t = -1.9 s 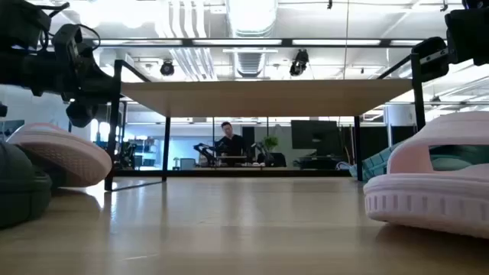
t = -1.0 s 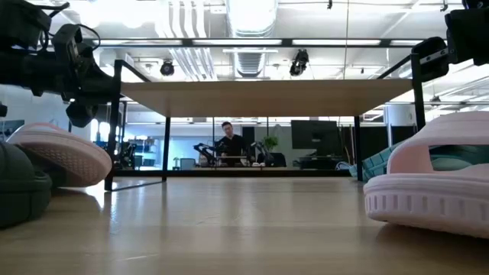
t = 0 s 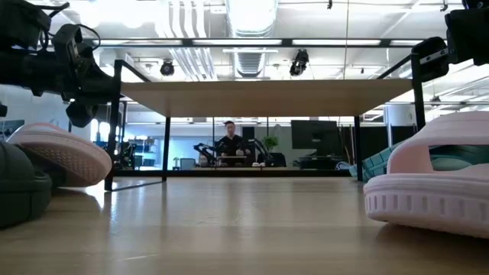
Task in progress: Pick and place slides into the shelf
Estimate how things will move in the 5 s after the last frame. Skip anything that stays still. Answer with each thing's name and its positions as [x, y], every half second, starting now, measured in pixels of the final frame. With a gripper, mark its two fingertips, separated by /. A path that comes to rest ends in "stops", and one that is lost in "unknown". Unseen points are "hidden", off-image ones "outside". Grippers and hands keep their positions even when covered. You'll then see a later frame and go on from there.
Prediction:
robot's right gripper: [452, 18]/[452, 18] outside [401, 1]/[401, 1] outside outside [386, 15]/[386, 24] [453, 78]/[469, 89] [448, 88]/[466, 98] [459, 98]/[470, 103] [468, 102]/[487, 106] [440, 73]/[456, 80]

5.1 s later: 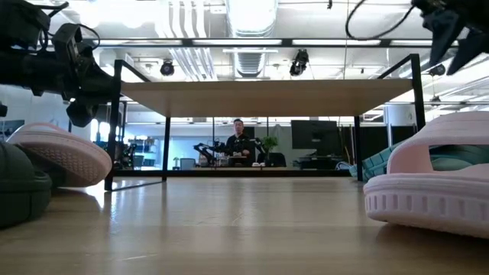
teal slide sandal: [419, 159] [419, 159] [419, 159] [418, 158] [416, 157] [415, 156] [414, 155] [414, 154] [416, 151] [397, 112] [357, 57]
robot's right gripper: [432, 66]/[447, 74] [462, 82]/[453, 85] [487, 54]/[462, 56] [482, 96]/[459, 87] [487, 116]/[467, 106] [456, 139]/[440, 123] [445, 139]/[434, 123] [444, 139]/[440, 126] [441, 130]/[441, 128] [409, 83]/[411, 82] [373, 19]/[375, 19]

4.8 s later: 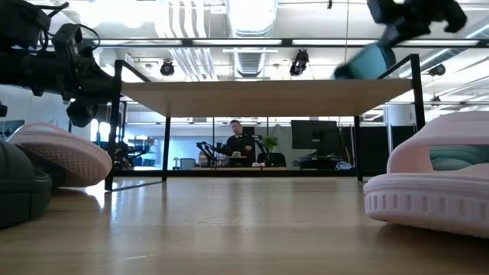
teal slide sandal: [365, 70] [344, 37] [311, 34] [374, 134] [294, 117] [229, 103] [227, 101] [223, 166] [180, 70] [237, 12] [292, 47]
pink slide sandal: [436, 177] [436, 177] [436, 177] hidden hidden [454, 177] stops
robot's right gripper: [379, 42]/[381, 42] outside outside outside outside outside [214, 72]/[215, 94] [158, 134]/[172, 130] [183, 55]/[184, 55] outside [299, 49]/[299, 49]

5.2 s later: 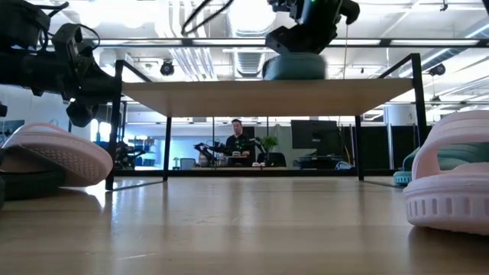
robot's right gripper: [302, 67]/[302, 67] [307, 75]/[312, 72] [313, 60]/[325, 55] [372, 46]/[389, 48] [463, 65]/[486, 66] [464, 82]/outside [423, 76]/[440, 85] [414, 76]/[423, 85] [424, 72]/[434, 80] [409, 55]/[419, 61] [449, 69]/[458, 73]

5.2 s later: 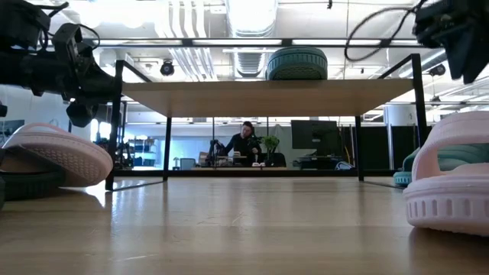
teal slide sandal: [447, 166] [447, 166] [447, 166] [447, 166] [444, 166] [437, 166] [433, 166] [432, 164] [429, 144] [414, 80] [344, 29]
robot's right gripper: [460, 81]/[470, 85] [423, 104]/[434, 108] [423, 130]/[435, 133] [430, 140]/[441, 143] [435, 143]/[446, 145] [419, 142]/[431, 146] [404, 147]/[415, 151] [412, 149]/[413, 149] [404, 123]/[405, 123] [383, 69]/[383, 69] [333, 7]/[333, 7]

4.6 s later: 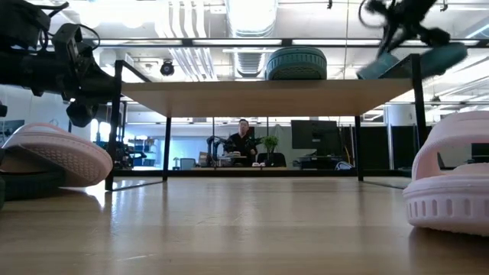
teal slide sandal: [411, 66] [327, 20] [296, 19] [266, 18] [235, 17] [221, 29] [206, 41] [201, 51] [212, 55] [223, 60] [234, 64]
robot's right gripper: [376, 56]/[376, 56] outside outside outside outside [216, 0]/[216, 1] [202, 7]/[202, 8] [204, 19]/[204, 20] [219, 20]/[219, 21] [216, 28]/[216, 28] [215, 28]/[215, 30]

